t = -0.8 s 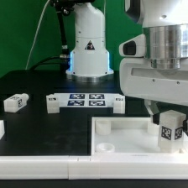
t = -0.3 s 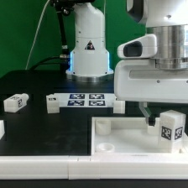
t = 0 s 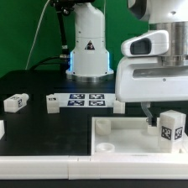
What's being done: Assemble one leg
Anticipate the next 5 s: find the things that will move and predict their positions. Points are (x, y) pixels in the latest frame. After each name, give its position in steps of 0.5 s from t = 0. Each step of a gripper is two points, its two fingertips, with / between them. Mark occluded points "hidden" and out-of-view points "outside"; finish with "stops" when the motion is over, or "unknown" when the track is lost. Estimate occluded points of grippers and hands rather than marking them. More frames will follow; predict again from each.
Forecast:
white table leg with marker tags: (172, 131) (172, 131) (171, 131) (171, 131) (171, 131) (172, 132) (172, 132) (172, 132) (170, 131) (168, 131) (157, 131)
white square tabletop: (136, 137) (136, 137) (136, 137) (136, 137) (136, 137) (136, 137) (136, 137) (136, 137) (135, 137) (134, 137) (126, 136)
gripper: (157, 125)/outside (156, 127)/outside (165, 125)/(181, 123) (163, 124)/(181, 125) (161, 123)/(177, 126) (160, 122)/(180, 128) (155, 124)/outside (156, 126)/outside (165, 126)/(181, 124) (162, 125)/(180, 125) (152, 123)/(168, 127)

